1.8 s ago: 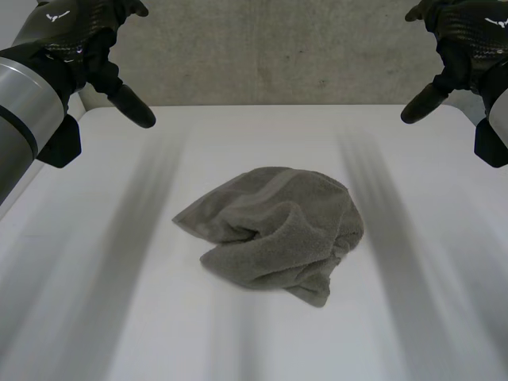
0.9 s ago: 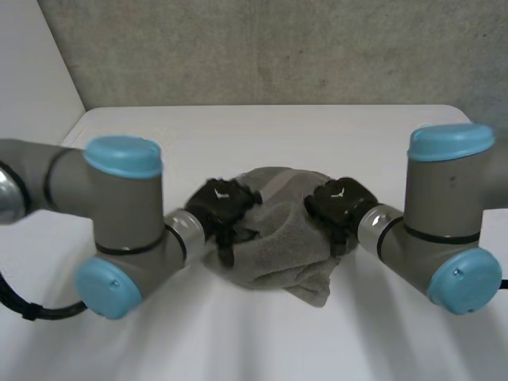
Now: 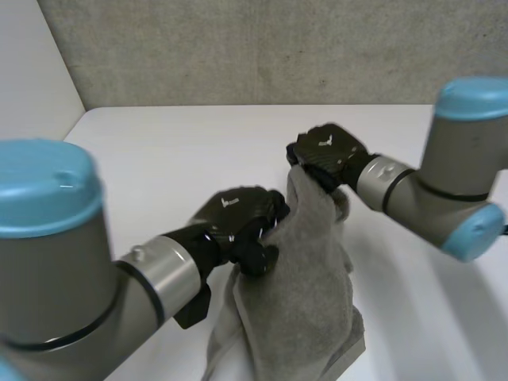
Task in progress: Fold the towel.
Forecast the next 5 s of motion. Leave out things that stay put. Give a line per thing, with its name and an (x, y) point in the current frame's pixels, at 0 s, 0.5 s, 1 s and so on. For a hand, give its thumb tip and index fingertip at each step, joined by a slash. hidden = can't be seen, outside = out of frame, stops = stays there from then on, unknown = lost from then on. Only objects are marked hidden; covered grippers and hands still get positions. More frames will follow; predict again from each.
grey towel: (289, 287) (269, 280) (269, 280) (269, 280) (269, 280) (269, 279) (267, 268) (279, 252) (289, 242) (294, 227) (286, 153)
left hand: (271, 254)/(283, 214) (218, 233)/(228, 157) (198, 260)/(211, 185) (179, 287)/(194, 213) (174, 292)/(189, 219) (173, 294)/(189, 220) (174, 296)/(190, 221) (182, 306)/(200, 235) (183, 279)/(198, 234) (162, 218)/(175, 190) (129, 151)/(144, 125)
right hand: (325, 186)/(294, 162) (366, 191)/(332, 117) (310, 275)/(279, 221) (255, 359)/(226, 325) (243, 377)/(221, 354) (247, 373)/(229, 356) (291, 324)/(267, 302) (377, 233)/(361, 205) (405, 207)/(390, 175) (435, 169)/(416, 137) (453, 137)/(430, 107)

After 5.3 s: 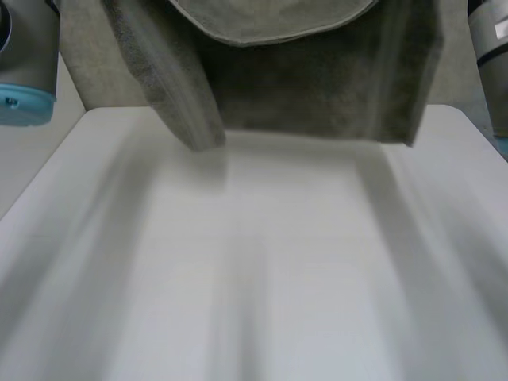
grey towel: (276, 62) (259, 190) (257, 191) (254, 192) (253, 192) (255, 192) (259, 179) (254, 138) (248, 98) (247, 81) (263, 162)
left hand: outside (143, 226)/(157, 200) (141, 230)/(155, 204) (139, 235)/(153, 207) (139, 239)/(152, 212) (144, 243)/(158, 218) (145, 232)/(158, 205) (133, 176)/(144, 148) (121, 119)/(130, 91) (110, 95)/(117, 66) (99, 195)/(113, 168)
right hand: outside (387, 214)/(364, 185) (393, 217)/(373, 190) (398, 221)/(383, 195) (405, 224)/(394, 199) (419, 222)/(408, 197) (435, 205)/(425, 180) (426, 161)/(414, 134) (418, 117)/(404, 87) (416, 98)/(399, 67) (438, 182)/(417, 149)

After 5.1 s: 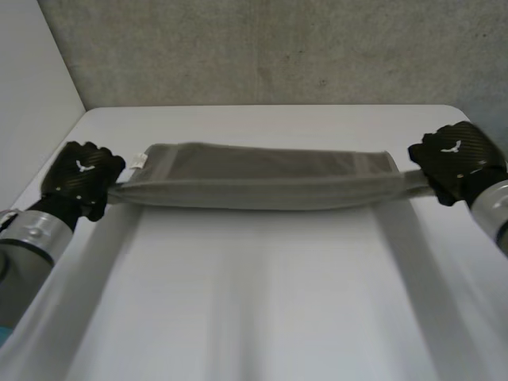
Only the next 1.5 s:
grey towel: (267, 178) (280, 200) (284, 205) (281, 207)
left hand: (97, 215)/(112, 188) (98, 204)/(118, 169) (154, 184)/(169, 153) (164, 183)/(181, 124)
right hand: (443, 198)/(421, 166) (471, 174)/(447, 141) (411, 174)/(395, 144) (408, 180)/(390, 129)

